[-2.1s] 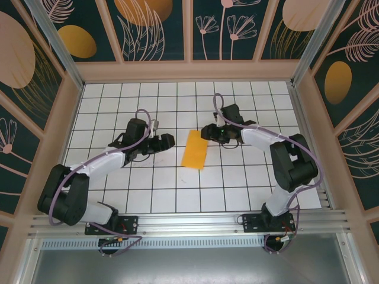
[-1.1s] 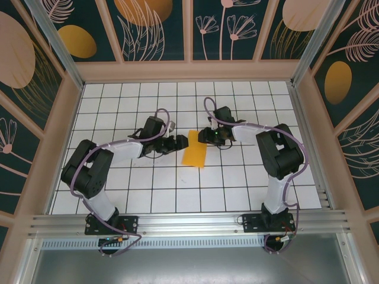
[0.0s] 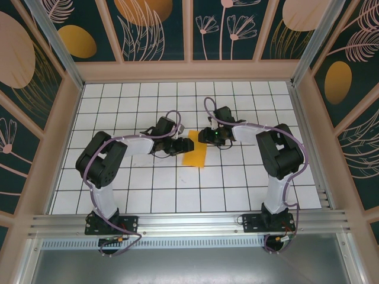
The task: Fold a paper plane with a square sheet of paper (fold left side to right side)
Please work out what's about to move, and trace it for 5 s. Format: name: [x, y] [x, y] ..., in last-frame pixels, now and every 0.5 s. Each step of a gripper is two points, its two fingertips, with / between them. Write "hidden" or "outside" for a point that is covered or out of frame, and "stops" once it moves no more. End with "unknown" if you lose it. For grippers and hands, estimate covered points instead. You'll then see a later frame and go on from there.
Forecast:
robot's left gripper: [185, 151]/[193, 149] [187, 150]/[191, 148] [188, 152]/[189, 152] [188, 151]/[189, 151] [188, 151]/[189, 151] [188, 152]/[188, 152] [184, 152]/[188, 150] [175, 143]/[181, 141] [195, 138]/[199, 137] [193, 143]/[197, 142] [194, 143]/[198, 142]
robot's right gripper: [200, 140]/[207, 141] [200, 140]/[207, 141] [205, 138]/[216, 137] [190, 172]/[201, 162] [184, 171]/[194, 160] [189, 162]/[190, 161] [190, 159]/[190, 159] [189, 164]/[189, 164] [190, 163]/[190, 163] [190, 163]/[191, 163] [195, 158]/[195, 158]

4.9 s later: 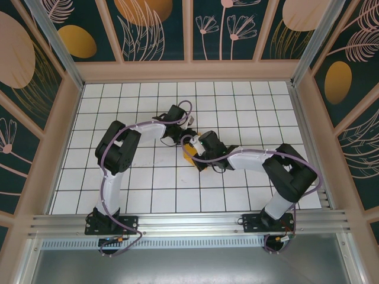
robot's left gripper: [194, 143]/[198, 142] [194, 143]/[198, 142] [194, 143]/[198, 142] [194, 142]/[198, 142] [194, 142]/[198, 142] [194, 142]/[198, 142] [194, 143]/[198, 142] [194, 142]/[198, 142] [194, 142]/[199, 141] [185, 133]/[191, 132] [189, 148]/[193, 147]
robot's right gripper: [195, 159]/[195, 159] [198, 155]/[198, 154] [200, 154]/[201, 154] stops

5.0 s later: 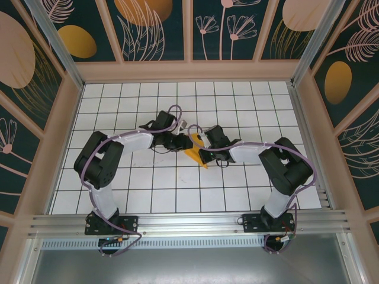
robot's right gripper: [202, 154]/[202, 154] [202, 154]/[202, 154] [202, 154]/[205, 153] [200, 153]/[205, 152] [195, 165]/[200, 164] [197, 166]/[201, 166] [198, 167]/[202, 167] [203, 171]/[205, 171] [198, 161]/[200, 161] [201, 165]/[203, 165] [203, 167]/[205, 167]

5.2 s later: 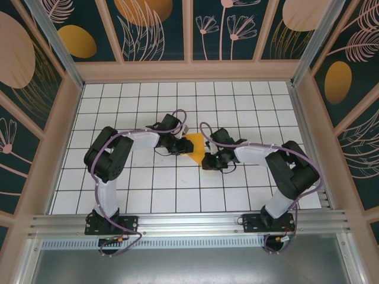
robot's left gripper: [188, 152]/[192, 151] [187, 148]/[193, 147] [198, 157]/[203, 157] [199, 159]/[204, 158] [197, 159]/[201, 158] [186, 149]/[191, 147] [175, 134]/[180, 133] [192, 152]/[196, 152] stops
robot's right gripper: [204, 168]/[206, 168] [205, 168]/[206, 168] [205, 168]/[206, 168] [205, 168]/[206, 168] [205, 168]/[206, 168] [205, 168]/[206, 168] [205, 168]/[206, 168] [205, 168]/[206, 168] [206, 166]/[207, 166] [198, 162]/[199, 162] [199, 164]/[200, 164]

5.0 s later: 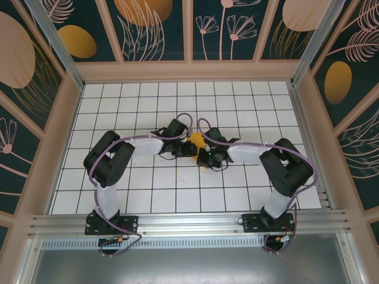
robot's left gripper: [191, 154]/[195, 153] [191, 154]/[195, 153] [191, 154]/[195, 153] [191, 153]/[195, 153] [191, 153]/[197, 153] [183, 137]/[193, 135] [176, 143]/[187, 140] [178, 144]/[189, 141] [184, 146]/[193, 142] [189, 150]/[193, 149] [190, 148]/[192, 147]
robot's right gripper: [199, 164]/[200, 164] [206, 170]/[207, 170] [201, 161]/[201, 161] [205, 167]/[205, 167] [209, 170]/[209, 170] [205, 147]/[213, 149] [202, 150]/[204, 150] [205, 148]/[206, 148] [206, 148]/[206, 148] [206, 148]/[207, 148] [205, 145]/[213, 144]

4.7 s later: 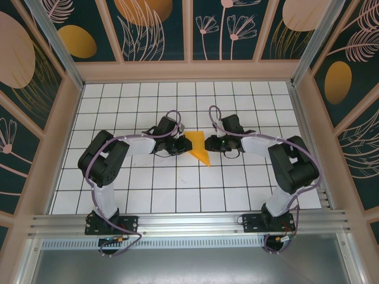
robot's left gripper: [190, 149]/[192, 149] [191, 147]/[193, 146] [191, 146]/[193, 145] [191, 145]/[193, 144] [189, 143]/[195, 141] [179, 129]/[188, 125] [187, 145]/[194, 142] [193, 147]/[199, 144] stops
robot's right gripper: [206, 146]/[210, 146] [199, 154]/[209, 151] [198, 159]/[208, 155] [200, 157]/[207, 155] [202, 157]/[204, 156] [201, 156]/[202, 155] [201, 156]/[202, 156] [202, 158]/[203, 158] [201, 157]/[202, 157] [199, 157]/[202, 157] [206, 143]/[210, 144]

